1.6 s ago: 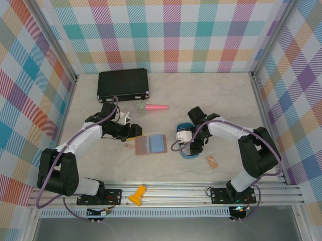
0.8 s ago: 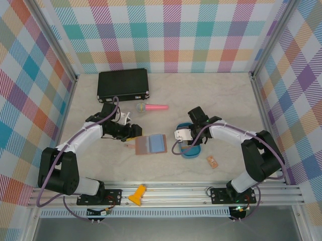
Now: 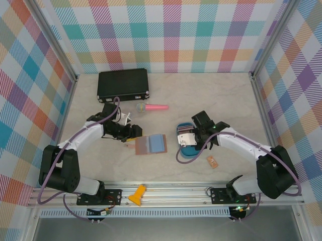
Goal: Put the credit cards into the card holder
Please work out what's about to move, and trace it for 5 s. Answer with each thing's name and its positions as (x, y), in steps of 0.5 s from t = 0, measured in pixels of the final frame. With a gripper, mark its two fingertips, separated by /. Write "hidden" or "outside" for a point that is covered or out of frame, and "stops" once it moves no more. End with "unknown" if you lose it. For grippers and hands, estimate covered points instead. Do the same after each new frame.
robot's right gripper: (192, 143)/(192, 142) (192, 146)/(191, 145) (193, 144)/(193, 143) (192, 135)/(192, 135) (192, 134)/(192, 134) (192, 138)/(192, 138) (193, 139)/(192, 137) (196, 150)/(194, 140) (193, 150)/(191, 135) (192, 149)/(189, 137) (190, 143)/(189, 139)

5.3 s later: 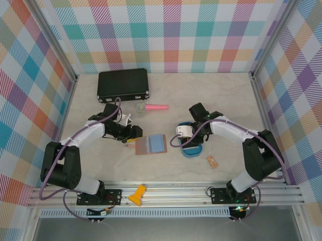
black credit card: (190, 144) hidden hidden hidden (170, 90) (167, 92) (162, 99) (162, 115) (163, 126) (164, 130) (164, 134)
robot's left gripper: (136, 139)/(143, 137) (137, 139)/(143, 137) (137, 137)/(144, 135) (154, 101)/(157, 94) (161, 98)/(163, 89) (163, 95)/(163, 94) (159, 94)/(159, 94) (158, 119)/(158, 120) (160, 127)/(160, 127) (162, 131)/(162, 131) (162, 133)/(162, 133)
robot's right gripper: (190, 139)/(190, 138) (192, 136)/(192, 135) (190, 132)/(190, 132) (178, 115)/(178, 115) (171, 95)/(171, 95) (167, 98)/(167, 97) (172, 120)/(175, 103) (179, 129)/(181, 115) (174, 130)/(175, 123) (169, 132)/(170, 127) (168, 132)/(168, 132)

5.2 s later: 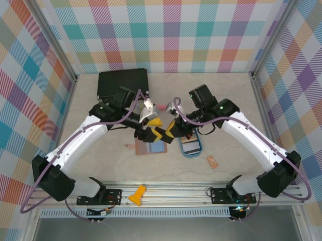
black credit card: (164, 135) (169, 140) (162, 137) (157, 139) (154, 141) (151, 142) (150, 143) (150, 142) (150, 144) stops
robot's left gripper: (161, 125)/(161, 137) (135, 141)/(142, 136) (134, 143)/(140, 137) (135, 141)/(140, 136) (136, 142)/(141, 137) stops
robot's right gripper: (168, 133)/(168, 133) (172, 138)/(172, 138) (164, 136)/(165, 136) (156, 138)/(156, 138) (154, 140)/(154, 140) (155, 142)/(155, 142) (153, 142)/(154, 142) (153, 141)/(153, 142) (153, 144)/(154, 144) stops

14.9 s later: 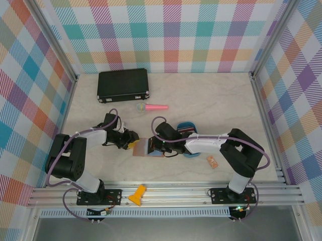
robot's right gripper: (154, 145)/(154, 145) (153, 147)/(153, 147) (152, 148)/(153, 148) (152, 148)/(153, 148) (152, 148)/(152, 148) (152, 149)/(152, 149) (152, 149)/(152, 149) (149, 151)/(153, 152) (150, 151)/(158, 152) (145, 144)/(155, 145) (149, 148)/(157, 149)

